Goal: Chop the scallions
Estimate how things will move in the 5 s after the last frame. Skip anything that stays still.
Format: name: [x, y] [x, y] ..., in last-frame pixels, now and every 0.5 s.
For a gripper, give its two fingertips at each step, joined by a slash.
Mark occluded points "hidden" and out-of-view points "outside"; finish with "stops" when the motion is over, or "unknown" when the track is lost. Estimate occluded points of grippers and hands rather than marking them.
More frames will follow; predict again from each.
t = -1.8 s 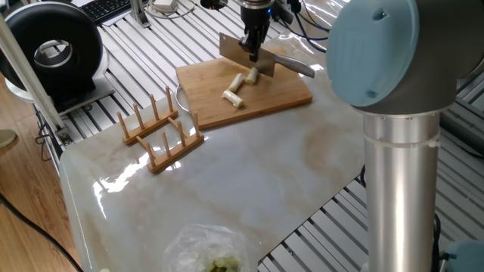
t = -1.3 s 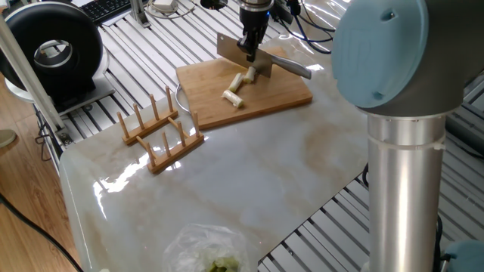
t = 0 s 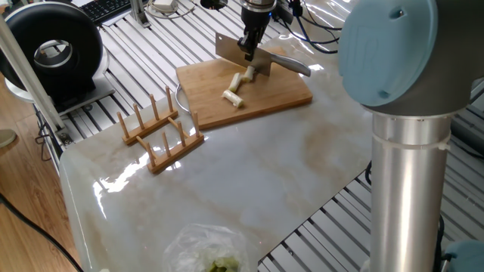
steel cleaver: [255, 56] [258, 57] [259, 57] [261, 57] [262, 57] [266, 57] [266, 57] [260, 56] [258, 56] [256, 56] [253, 53]
pale scallion segment: [249, 74] [251, 74] [252, 74] [254, 74] [255, 74] [260, 75] [260, 75] [255, 74] [253, 74] [251, 74] [247, 72]
gripper: [248, 60]/[248, 60] [250, 59]/[250, 59] [252, 60]/[252, 60] [254, 60]/[255, 60] [255, 61]/[255, 60] [263, 60]/[263, 59] [261, 60]/[261, 60] [252, 59]/[252, 58] [249, 60]/[249, 60] [246, 57]/[246, 57] [245, 55]/[245, 55]

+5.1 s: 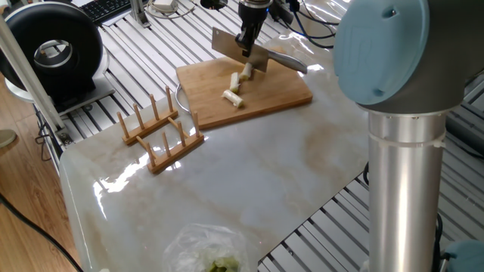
steel cleaver: [252, 53] [252, 54] [259, 56] [262, 57] [262, 57] [262, 56] [262, 57] [256, 54] stops
gripper: [245, 56]/[245, 55] [248, 59]/[248, 58] [252, 59]/[252, 59] [255, 60]/[255, 60] [254, 60]/[255, 60] [254, 60]/[254, 60] [254, 59]/[254, 59] [250, 58]/[250, 58] [244, 57]/[244, 57] [246, 57]/[246, 57] [251, 58]/[251, 57]

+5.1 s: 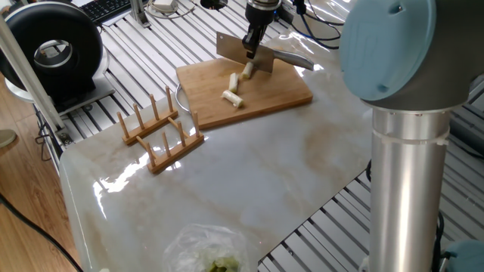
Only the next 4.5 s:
steel cleaver: [257, 54] [262, 55] [264, 56] [271, 57] [268, 57] [264, 51] [257, 40] [246, 34] [234, 33] [225, 32]
gripper: [253, 58]/[253, 58] [261, 60]/[261, 60] [263, 60]/[263, 60] [264, 61]/[264, 61] [260, 61]/[260, 60] [255, 55]/[256, 55] [248, 43]/[249, 42] [234, 34]/[235, 34] [218, 36]/[219, 36] [217, 35]/[217, 35]

